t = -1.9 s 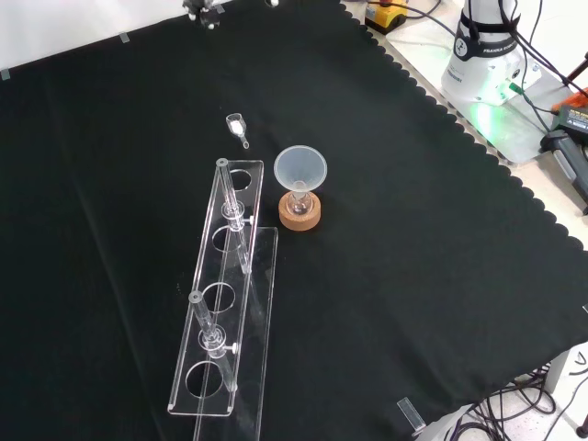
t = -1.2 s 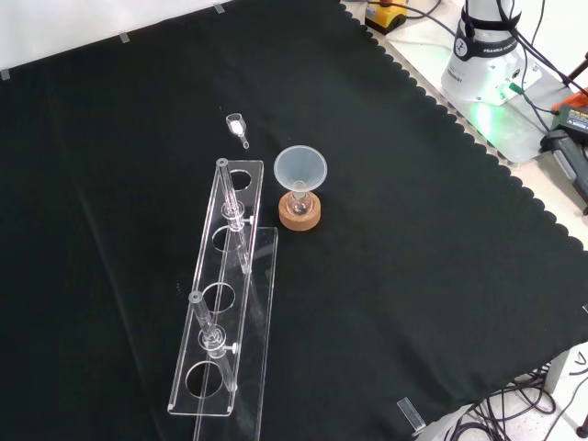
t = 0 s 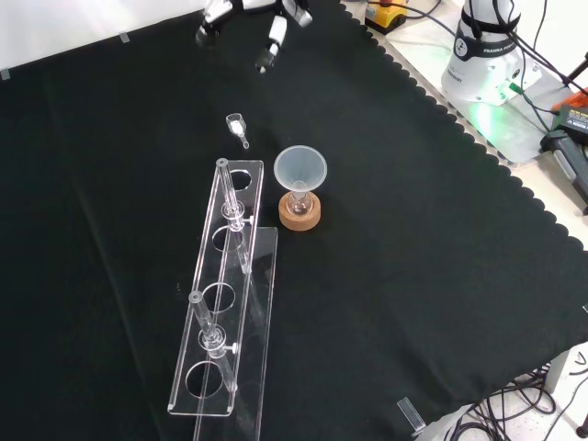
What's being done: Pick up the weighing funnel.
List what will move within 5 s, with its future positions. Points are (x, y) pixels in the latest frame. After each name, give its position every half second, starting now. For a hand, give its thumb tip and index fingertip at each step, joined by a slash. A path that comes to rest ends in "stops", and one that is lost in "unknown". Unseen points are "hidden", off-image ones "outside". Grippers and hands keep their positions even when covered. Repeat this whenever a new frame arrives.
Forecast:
small glass weighing funnel: (237, 129) (237, 129) (237, 129) (237, 129) (237, 129) (237, 129) (240, 131) (243, 131) (250, 128) (253, 126) (255, 124)
white and black robot hand: (263, 70)/(202, 43) (263, 88)/(202, 68) (262, 103)/(202, 90) (262, 114)/(203, 106) (263, 121)/(207, 115) (264, 126)/(214, 121) (265, 131)/(219, 125) (264, 137)/(224, 129) (263, 135)/(235, 126) (263, 134)/(228, 124) (263, 133)/(216, 123)

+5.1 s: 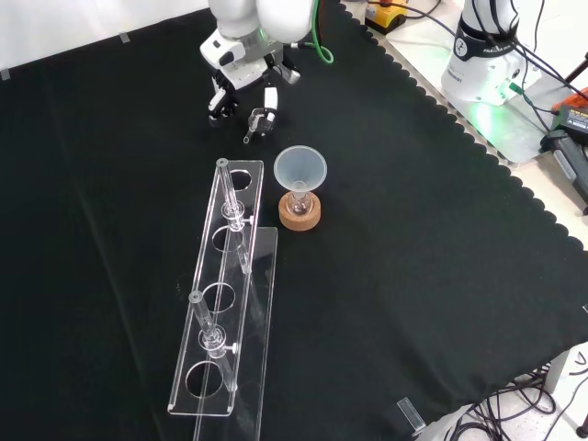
small glass weighing funnel: (255, 124) (255, 124) (255, 124) (255, 124) (255, 124) (255, 124) (255, 124) (254, 120) (250, 114) (247, 109) (238, 85)
white and black robot hand: (263, 133)/(214, 123) (259, 120)/(201, 104) (266, 110)/(213, 86) (269, 117)/(220, 92) (268, 124)/(224, 101) (266, 131)/(227, 109) (262, 134)/(226, 112) (261, 128)/(242, 111) (260, 122)/(238, 105) (258, 116)/(235, 99) (251, 91)/(225, 72)

